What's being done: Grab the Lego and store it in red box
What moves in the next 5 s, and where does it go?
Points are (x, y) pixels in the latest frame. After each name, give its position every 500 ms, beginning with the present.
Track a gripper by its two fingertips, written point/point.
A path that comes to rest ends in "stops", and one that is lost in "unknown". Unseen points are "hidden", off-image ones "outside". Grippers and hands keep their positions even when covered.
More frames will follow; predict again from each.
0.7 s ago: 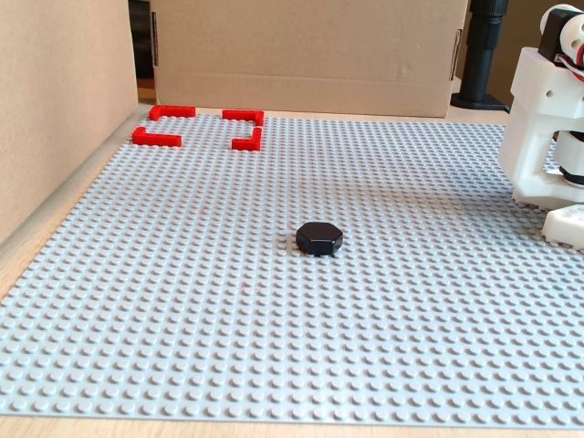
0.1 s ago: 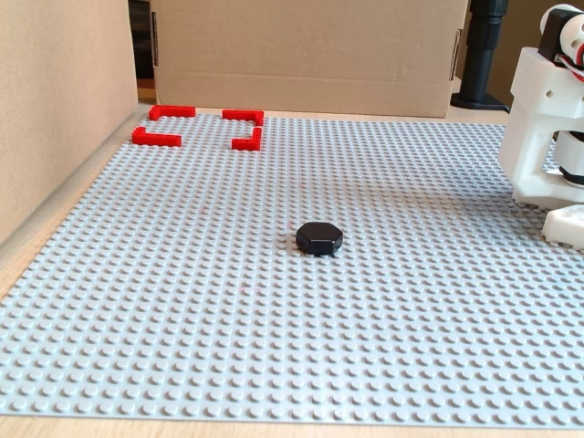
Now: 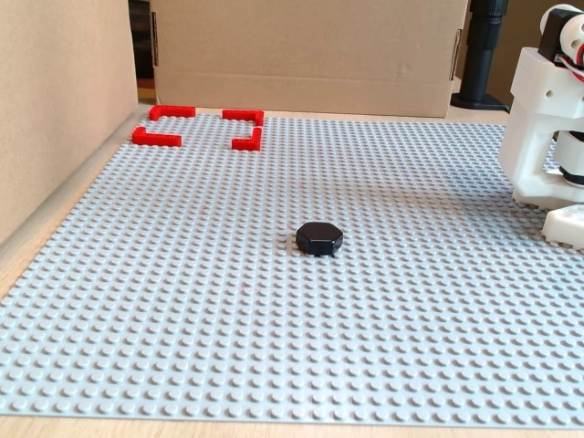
white robot gripper: outside outside outside outside outside outside outside outside (300, 114)/(353, 133) (294, 195)/(348, 220) (296, 216)/(351, 245)

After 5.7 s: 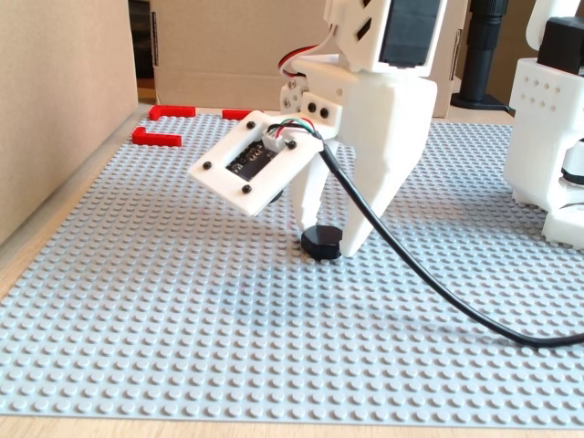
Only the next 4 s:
black octagonal Lego piece: (324, 242) hidden hidden hidden (214, 98) (203, 132) stops
white robot gripper: (307, 235)/(347, 255) outside outside outside (234, 80)/(208, 82) (238, 86)/(209, 88) outside outside outside

